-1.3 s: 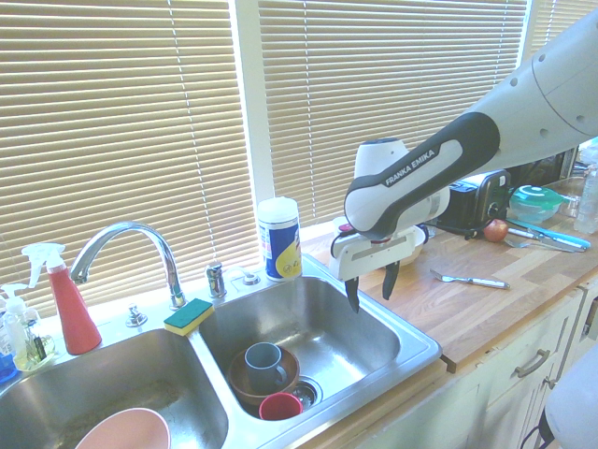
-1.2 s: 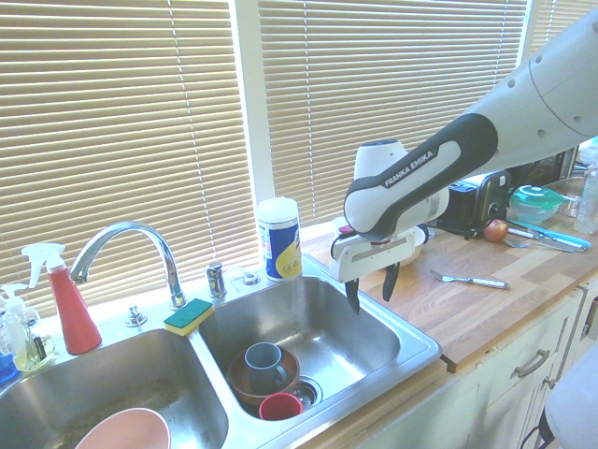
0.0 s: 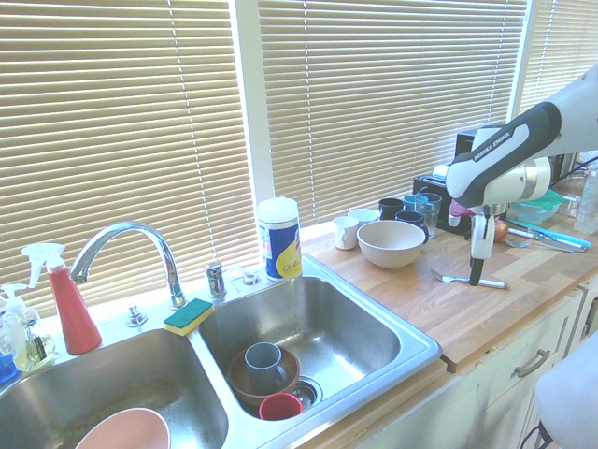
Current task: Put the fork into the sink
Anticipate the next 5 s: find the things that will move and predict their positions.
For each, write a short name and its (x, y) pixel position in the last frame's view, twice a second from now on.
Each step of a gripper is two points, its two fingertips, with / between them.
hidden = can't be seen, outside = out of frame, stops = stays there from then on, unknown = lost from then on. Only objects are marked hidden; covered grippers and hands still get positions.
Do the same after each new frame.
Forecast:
white-handled fork: (470, 280) (470, 280) (470, 280) (470, 280) (472, 281) (464, 252) (444, 227) (357, 271) (304, 314) (291, 346) (294, 354)
robot gripper: (473, 285)/(477, 275) (488, 286)/(490, 276) (489, 289)/(491, 279) (487, 291)/(489, 281) (492, 290)/(493, 285) (481, 260)/(482, 255) (457, 236)/(460, 232) (369, 282)/(374, 278) (314, 329)/(321, 323) (300, 362)/(307, 357) (301, 370)/(309, 365)

